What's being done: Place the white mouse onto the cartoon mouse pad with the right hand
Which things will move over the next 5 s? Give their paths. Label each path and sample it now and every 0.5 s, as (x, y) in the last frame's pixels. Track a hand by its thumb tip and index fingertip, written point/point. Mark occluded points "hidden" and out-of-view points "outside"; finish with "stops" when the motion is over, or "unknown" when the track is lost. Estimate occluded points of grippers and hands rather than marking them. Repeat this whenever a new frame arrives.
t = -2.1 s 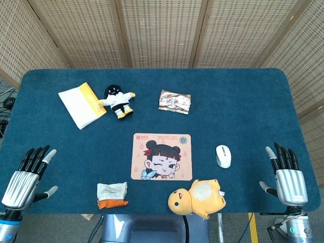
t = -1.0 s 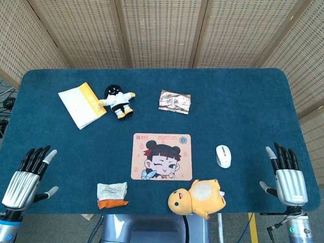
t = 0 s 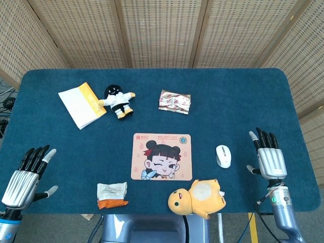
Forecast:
white computer mouse: (224, 156) (224, 156) (224, 156) (224, 156) (223, 156) (219, 154) (216, 152) (213, 150) stops
left robot hand: (57, 187)/(55, 150) (58, 187)/(56, 150) (58, 187)/(58, 150) (59, 187)/(59, 150) (62, 189)/(62, 152) (64, 191)/(67, 155) (63, 189)/(65, 153) (62, 189)/(63, 152) (62, 189)/(64, 153) stops
right robot hand: (248, 166)/(250, 132) (241, 166)/(242, 133) (238, 165)/(239, 133) (237, 163)/(238, 131) (231, 162)/(231, 130) (224, 160)/(223, 129) (218, 159)/(217, 127) (214, 156)/(211, 127) (209, 157)/(205, 127) (213, 157)/(207, 127) (216, 159)/(210, 134)

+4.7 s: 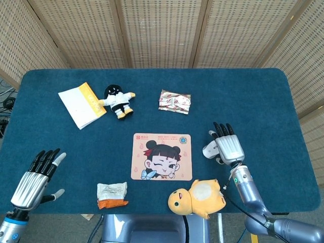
white computer mouse: (213, 149) (213, 149) (213, 149) (213, 149) (213, 149) (212, 150) (211, 149) (210, 148) (203, 147) (183, 148) (166, 150)
right robot hand: (217, 159)/(210, 132) (216, 158)/(209, 135) (217, 158)/(211, 137) (216, 158)/(210, 138) (215, 158)/(209, 139) (215, 158)/(209, 140) (214, 158)/(207, 140) (213, 157)/(206, 138) (207, 156)/(199, 138) (189, 157)/(179, 141) (173, 159)/(160, 144)

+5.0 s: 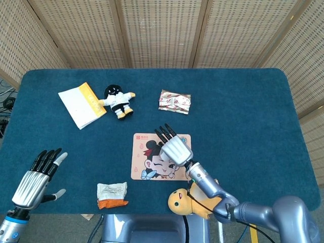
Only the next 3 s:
white computer mouse: (166, 150) (162, 152) (160, 154) stops
right robot hand: (173, 159)/(160, 144) (168, 161)/(156, 146) (165, 162)/(152, 147) (167, 162)/(152, 147) (183, 154)/(170, 135) (218, 148)/(208, 126) (250, 175)/(249, 142)

